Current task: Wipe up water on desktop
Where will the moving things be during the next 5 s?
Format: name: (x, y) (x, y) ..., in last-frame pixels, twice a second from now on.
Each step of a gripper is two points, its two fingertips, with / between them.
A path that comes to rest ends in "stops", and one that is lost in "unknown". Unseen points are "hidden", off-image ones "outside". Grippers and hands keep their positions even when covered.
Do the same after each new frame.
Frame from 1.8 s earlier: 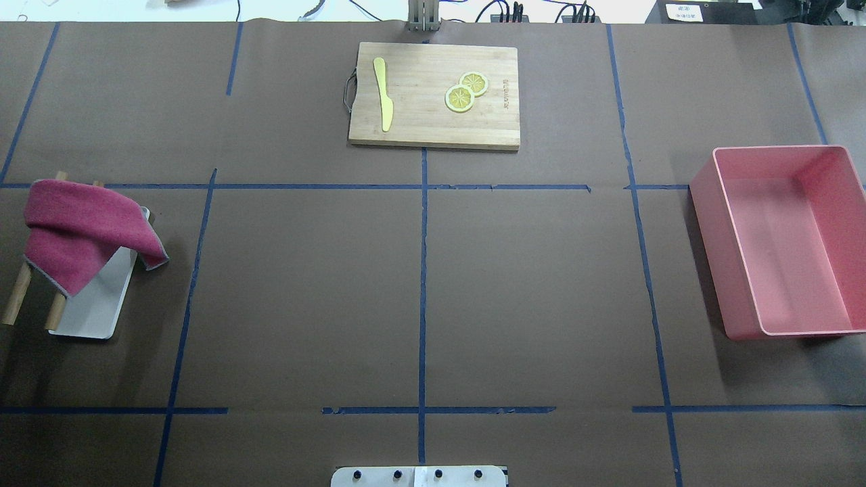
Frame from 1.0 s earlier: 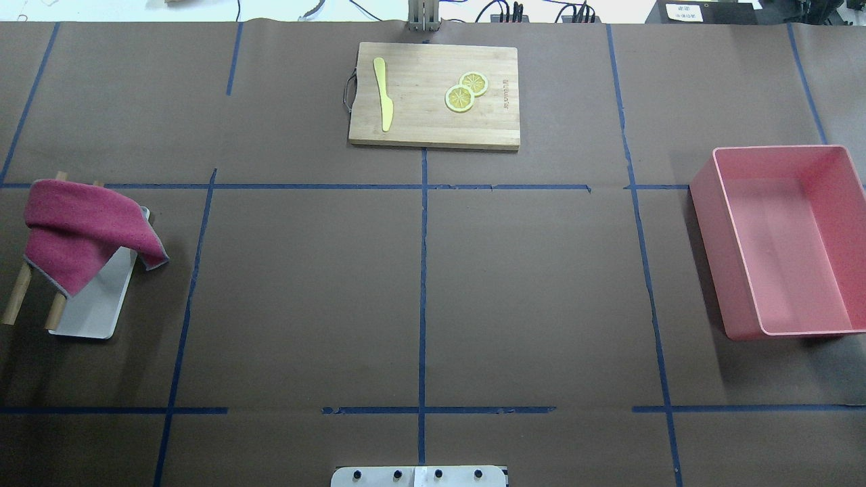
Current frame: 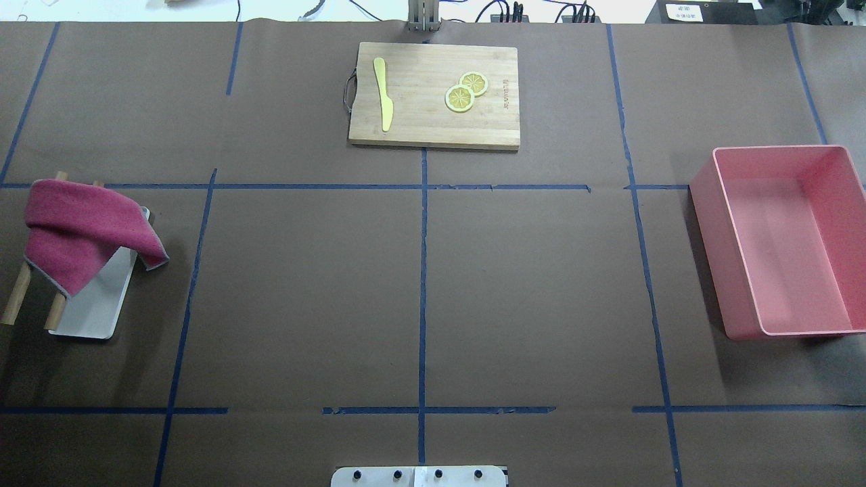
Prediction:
pink and grey cloth: (89, 234) (89, 234) (89, 234) (89, 234) (89, 234) (89, 234) (89, 234) (89, 234) (89, 234) (94, 227) (104, 212)
robot's left gripper: outside outside outside/(54, 207) (16, 209)/(60, 209) (39, 210)/(46, 210) (47, 204)/(48, 204) (24, 196)/(48, 196) (11, 199)/(64, 199) (19, 202)/(62, 202) (39, 204)/(48, 204) (46, 200)/(48, 200)

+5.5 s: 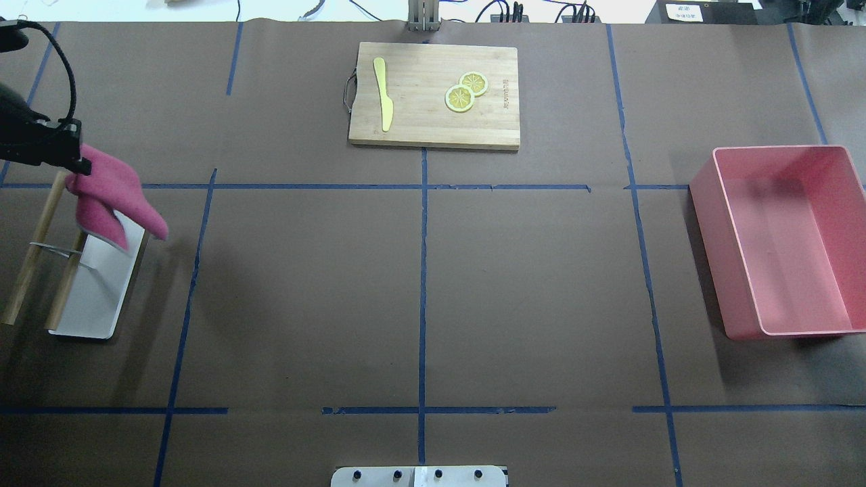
pink and grey cloth: (114, 198) (225, 205) (337, 212) (420, 208) (450, 209) (455, 221) (443, 232) (435, 241) (436, 243) stops
robot's left gripper: (85, 170)/(87, 169) (226, 166)/(227, 165) (351, 183)/(353, 182) (422, 165)/(424, 164) (450, 170)/(451, 169) (461, 188)/(462, 187) (455, 195)/(457, 193) (427, 209)/(428, 208) (433, 214)/(434, 213) stops
robot's right gripper: outside (838, 215)/outside (711, 200)/(753, 189) (572, 226)/(616, 208) (469, 263)/(516, 238) (436, 258)/(487, 230) (435, 255)/(487, 227) (435, 254)/(488, 225) (431, 258)/(483, 231) (437, 259)/(468, 242) (456, 255)/(458, 254)

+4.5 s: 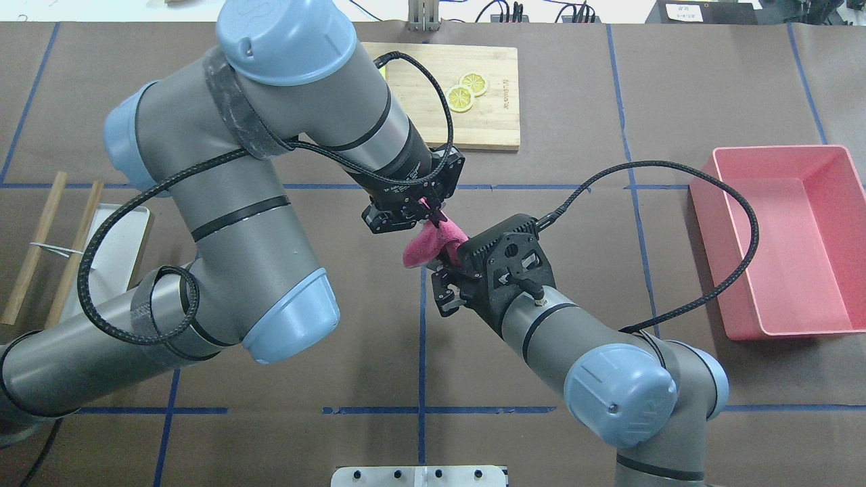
pink and grey cloth: (437, 243) (442, 240) (447, 237) (512, 244) (578, 251) (557, 272) (508, 296) (471, 314) (519, 303) (559, 301) (487, 330)
robot's left gripper: (436, 219)/(437, 218) (433, 221)/(438, 217) (401, 226)/(447, 189) (327, 194)/(378, 155) (234, 177)/(289, 142) (187, 165)/(243, 133) (155, 166)/(213, 138) (86, 160)/(148, 138) (58, 159)/(121, 140) (13, 163)/(80, 149) outside/(21, 154)
robot's right gripper: (438, 258)/(467, 243) (456, 255)/(458, 254) (465, 255)/(467, 253) (509, 245)/(511, 244) (587, 246)/(590, 245) (606, 296)/(609, 295) (536, 313)/(539, 312) (456, 310)/(458, 309) (530, 289)/(532, 289) (568, 300)/(571, 300) (477, 323)/(479, 323)

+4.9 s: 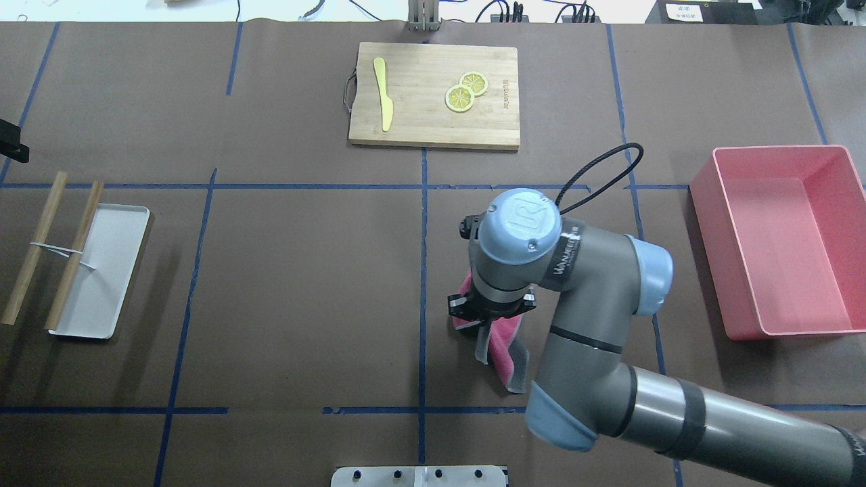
pink and grey cloth: (491, 329) (474, 334) (564, 301) (539, 308) (501, 321) (504, 317) (554, 287) (630, 251) (732, 242) (834, 233) (830, 234)
robot's left gripper: outside/(24, 155) outside outside outside outside outside outside outside outside stops
robot's right gripper: (488, 321)/(490, 321) (465, 316)/(467, 316) (564, 296)/(566, 296) (560, 299)/(562, 299) (459, 314)/(462, 314) (477, 314)/(479, 314) (556, 293)/(559, 292) (639, 239)/(642, 239) (807, 213)/(811, 213) (857, 224)/(859, 224) (824, 229)/(830, 228)

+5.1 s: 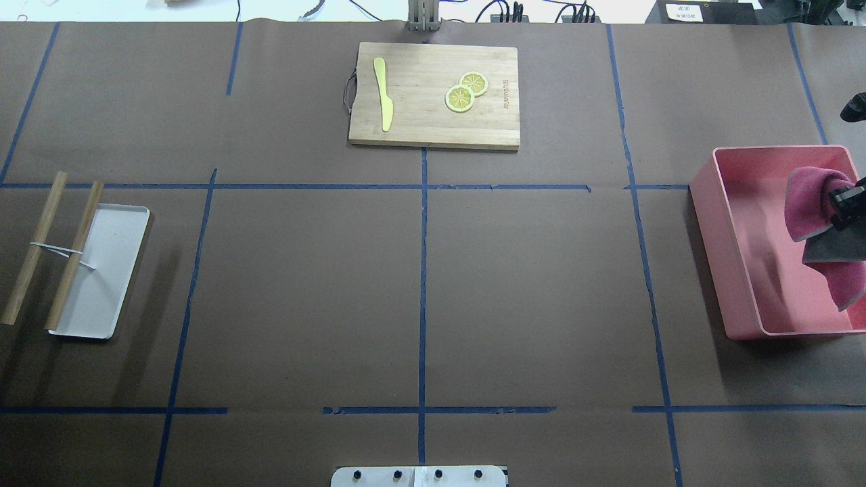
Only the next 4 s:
pink and grey cloth: (828, 234) (769, 260) stops
robot's right gripper: (819, 231)/(830, 228) (814, 221)/(861, 211) outside outside outside outside outside stops

